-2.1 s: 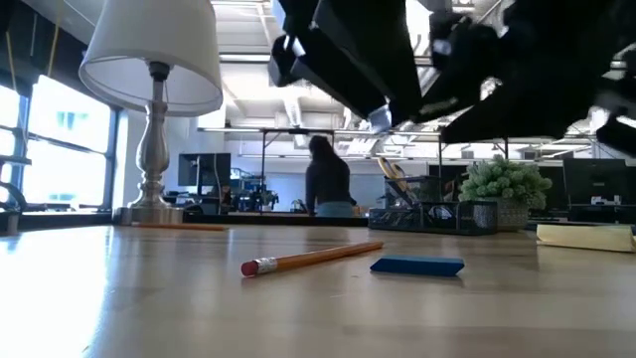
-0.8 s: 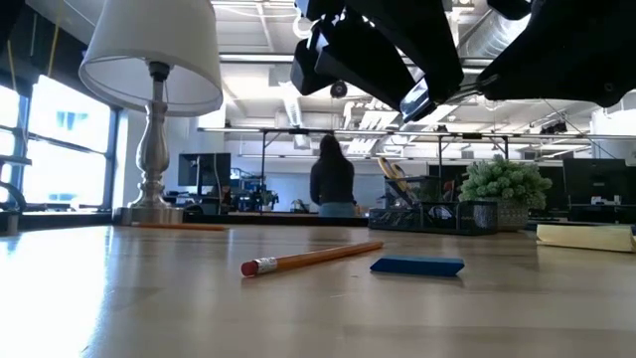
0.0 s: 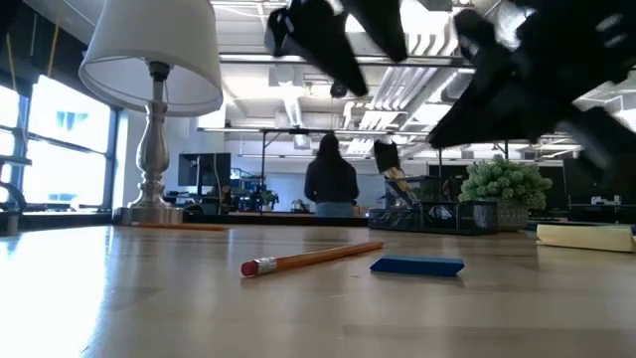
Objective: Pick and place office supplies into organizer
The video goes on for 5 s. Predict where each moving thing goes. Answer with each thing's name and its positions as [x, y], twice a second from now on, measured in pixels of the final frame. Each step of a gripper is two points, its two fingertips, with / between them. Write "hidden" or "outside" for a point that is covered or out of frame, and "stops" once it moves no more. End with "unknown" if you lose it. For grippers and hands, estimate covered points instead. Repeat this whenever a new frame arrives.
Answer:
black binder clip: [391, 155] [371, 153] [390, 171] [405, 188] [408, 199] hidden hidden hidden hidden hidden hidden
robot's left gripper: [369, 97]/[405, 72] [316, 83]/[334, 92] [322, 120]/[333, 130] [355, 25]/outside [360, 4]/outside [359, 10]/outside [351, 41]/[357, 12] outside outside outside outside
robot's right gripper: [432, 141]/[432, 141] [385, 150]/[385, 150] [399, 161]/[399, 161] [408, 184]/[408, 184] [409, 192]/[410, 190] [403, 192]/[404, 191] [394, 165]/[393, 165] [395, 151]/[392, 151] [355, 211]/[345, 209] [359, 250]/[351, 247] [368, 259]/[359, 255]

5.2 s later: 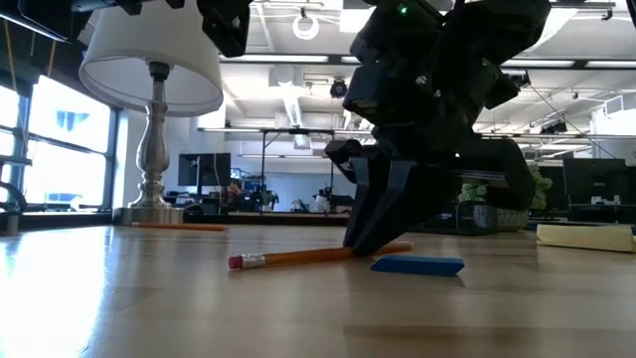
orange pencil with eraser: [320, 255] [332, 254] [336, 248] [339, 242] [343, 237] stops
robot's right gripper: [371, 261]/[362, 258] [377, 256]/[376, 256] [412, 152]/[412, 152] [409, 134]/[408, 134] [315, 191]/[313, 189] [298, 224]/[295, 223] [315, 228]/[314, 228] [366, 212]/[365, 212] [378, 226]/[377, 225] [388, 238]/[385, 237] [389, 255]/[387, 254]

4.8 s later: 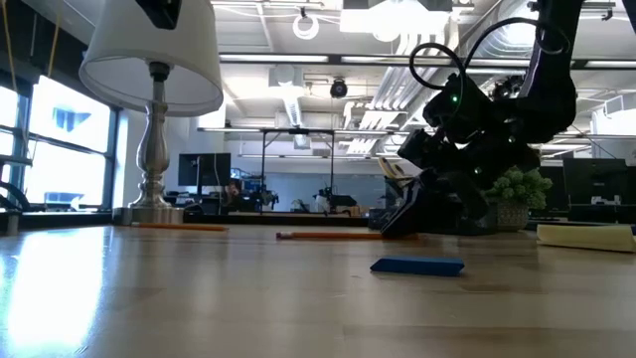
orange pencil with eraser: [348, 236] [344, 236] [345, 237] [345, 238] [344, 236] [379, 166] [394, 73] hidden hidden hidden hidden
robot's right gripper: [390, 245]/[388, 244] [383, 255]/[382, 255] [394, 254]/[393, 253] [388, 262]/[387, 262] [388, 261]/[388, 261] [409, 194]/[408, 194] [430, 96]/[430, 96] outside outside outside outside

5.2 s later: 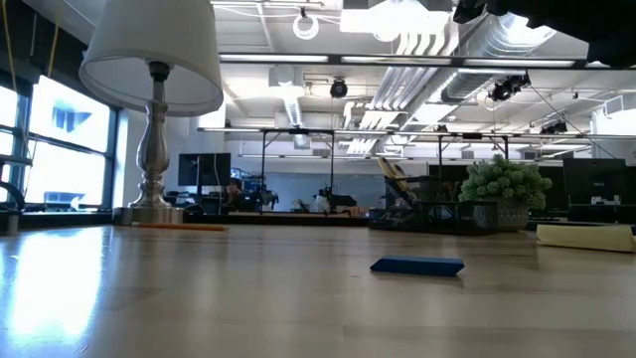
orange pencil with eraser: hidden hidden hidden [378, 21] [379, 24] [362, 28] [352, 26] [337, 46] [340, 56] [349, 67] [346, 71]
robot's left gripper: outside outside outside outside outside outside outside outside outside [376, 2]/[376, 1] [375, 6]/[375, 6]
robot's right gripper: outside outside [412, 8]/[409, 10] [412, 6]/[408, 12] [407, 27]/[399, 33] [366, 66]/[365, 66] [346, 64]/[346, 64] [383, 41]/[382, 41] outside outside outside

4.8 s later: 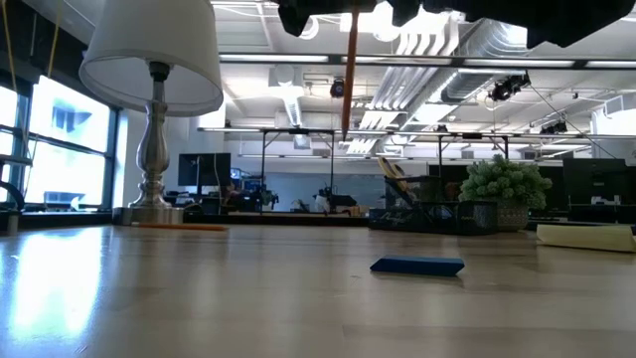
orange pencil with eraser: [350, 69] [340, 75] [348, 96] [385, 106] [414, 123] [416, 167] [425, 183] [410, 190] stops
robot's left gripper: [376, 4]/[376, 3] [371, 14]/[371, 14] [342, 43]/[350, 32] outside outside outside outside outside outside outside [285, 77]/[292, 71]
robot's right gripper: outside outside [336, 23]/[336, 23] [392, 41]/[392, 41] [405, 90]/[405, 90] [403, 133]/[404, 133] [416, 153]/[419, 155] [412, 142]/[418, 147] [410, 78]/[411, 84] [388, 95]/[387, 100] [381, 100]/[378, 104]

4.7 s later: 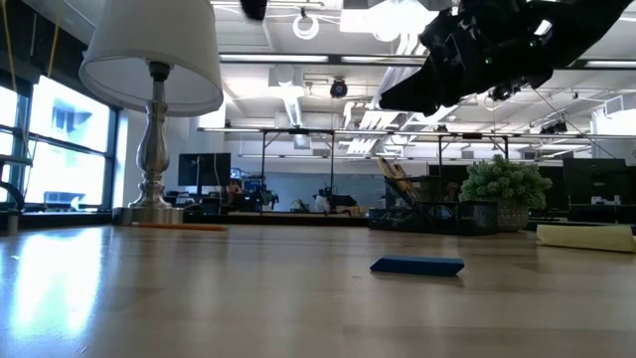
orange pencil with eraser: [180, 227] [180, 227] [180, 227] [180, 227] [178, 227] [170, 227] [215, 207] [297, 148] [369, 51] [365, 2] [364, 0]
robot's left gripper: outside [246, 107]/[251, 106] [204, 163]/[202, 168] [205, 201]/[202, 205] [207, 226]/[204, 230] [207, 230]/[207, 230] [247, 209]/[247, 208] [349, 127]/[349, 127] [383, 5]/[383, 5] outside outside
robot's right gripper: [382, 100]/[380, 106] [382, 99]/[379, 104] [388, 94]/[381, 98] [395, 91]/[385, 95] [396, 92]/[386, 96] [396, 93]/[386, 96] [410, 112]/[399, 118] [457, 115]/[439, 122] [473, 23]/[459, 32] outside outside/[385, 1]

